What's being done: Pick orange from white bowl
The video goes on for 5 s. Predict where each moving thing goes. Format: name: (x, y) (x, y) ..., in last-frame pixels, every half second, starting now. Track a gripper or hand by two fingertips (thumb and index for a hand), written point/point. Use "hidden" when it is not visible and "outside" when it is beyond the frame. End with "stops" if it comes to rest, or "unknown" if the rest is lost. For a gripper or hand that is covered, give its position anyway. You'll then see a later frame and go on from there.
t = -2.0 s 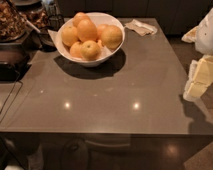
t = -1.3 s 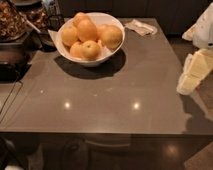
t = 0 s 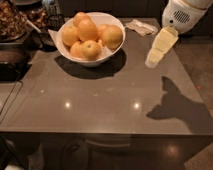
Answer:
robot gripper: (150, 65)/(159, 34) (129, 53)/(137, 26) (119, 47)/(127, 23) (107, 41)/(115, 19) (99, 38)/(108, 18) (96, 37)/(105, 18) (92, 36)/(102, 18) (88, 35)/(97, 19) (84, 35)/(94, 19) (82, 37)/(92, 20) (81, 40)/(92, 22)

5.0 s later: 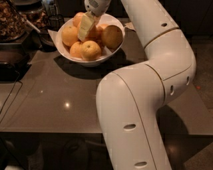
robot gripper: (81, 40)/(92, 22) (81, 41)/(92, 25) (82, 41)/(92, 27) (82, 41)/(92, 27) (82, 41)/(92, 27) (82, 41)/(92, 27) (82, 41)/(92, 27) (82, 41)/(92, 27) (82, 41)/(92, 27) (81, 41)/(93, 27) (79, 42)/(96, 27)
human hand: outside outside outside outside outside outside outside outside (161, 3)/(162, 6) (174, 10)/(175, 13) (191, 19)/(193, 22)

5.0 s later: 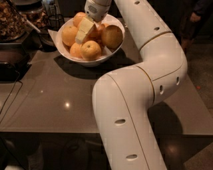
orange: (88, 31) (88, 31) (88, 31) (87, 30) (86, 29) (86, 26) (87, 23) (91, 21) (91, 23) (93, 21) (93, 25)
robot gripper: (79, 42)/(96, 27) (79, 42)/(95, 27) (82, 41)/(93, 27) (82, 40)/(91, 26) (80, 36)/(90, 24) (80, 33)/(90, 22) (80, 30)/(91, 19) (83, 28)/(95, 18) (82, 31)/(95, 19) (84, 30)/(98, 18) (84, 34)/(98, 22)
human hand: (191, 19)/(193, 22) (185, 8)/(187, 10) (189, 1)/(191, 2) (195, 5)/(197, 6) (193, 1)/(195, 3) outside outside outside outside outside outside

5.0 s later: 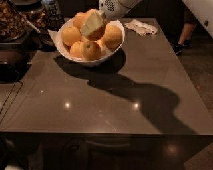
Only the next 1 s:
orange: (93, 25) (96, 29) (98, 33)
robot gripper: (84, 34)/(98, 22) (86, 37)/(101, 25) (88, 41)/(103, 29)

